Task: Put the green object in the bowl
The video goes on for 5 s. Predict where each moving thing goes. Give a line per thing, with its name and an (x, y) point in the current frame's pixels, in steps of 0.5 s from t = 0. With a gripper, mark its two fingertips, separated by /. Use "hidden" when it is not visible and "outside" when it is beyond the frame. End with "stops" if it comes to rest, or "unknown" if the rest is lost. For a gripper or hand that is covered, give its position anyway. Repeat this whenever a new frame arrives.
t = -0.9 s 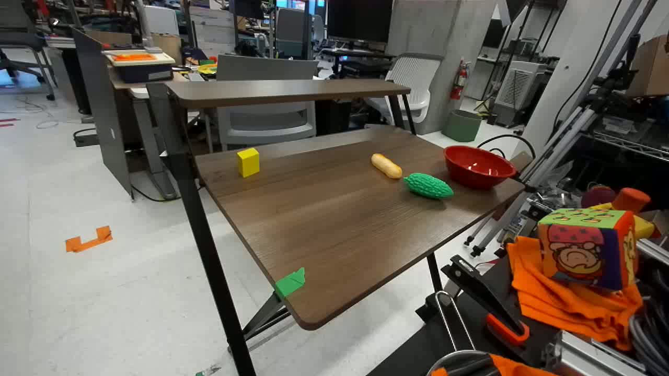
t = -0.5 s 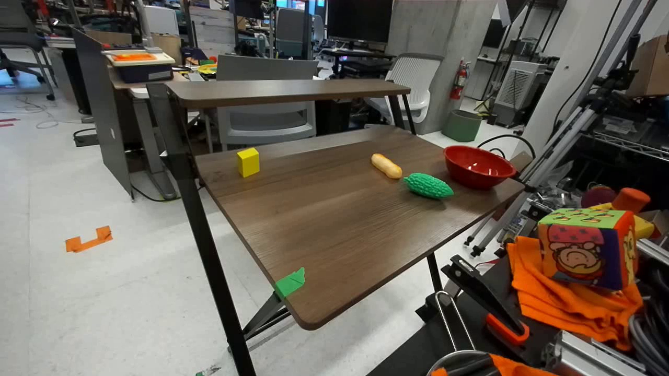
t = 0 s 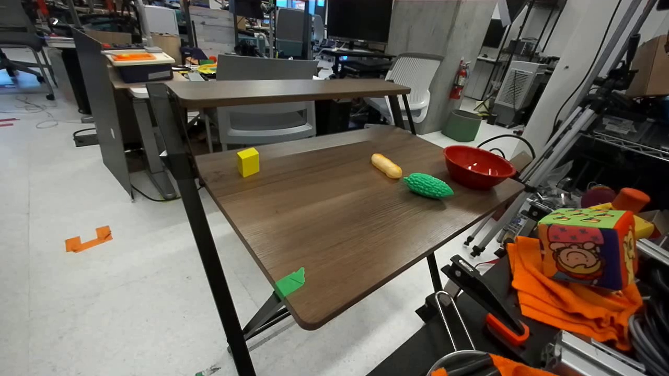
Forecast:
green bumpy toy gourd: (429, 186) (429, 186) (429, 186) (429, 186) (429, 186) (429, 186) (455, 163) (494, 133) (498, 125) (484, 144) (477, 156)
gripper: outside (550, 87)/(533, 87) (487, 134)/(464, 146) (459, 155)/(436, 169) (440, 170)/(416, 186) (432, 187)/(419, 197) (446, 170)/(437, 178) (499, 131)/(491, 136) (502, 126)/(492, 130) (484, 148)/(473, 152) (478, 165)/(466, 171)

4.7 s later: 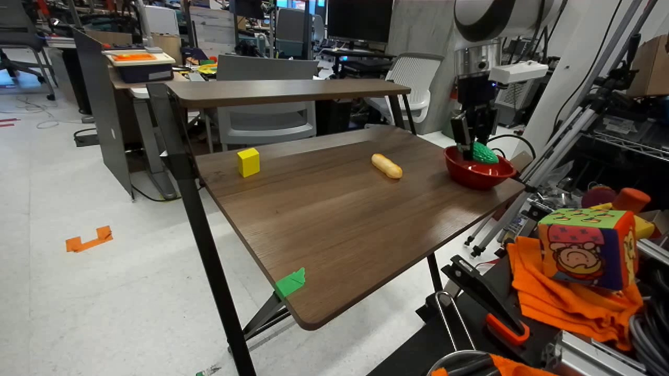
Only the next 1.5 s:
green bumpy toy gourd: (479, 151) (476, 159) (474, 166) (471, 172)
gripper: (481, 155)/(470, 160) (480, 165)/(464, 172) (493, 156)/(469, 165) (519, 124)/(493, 126)

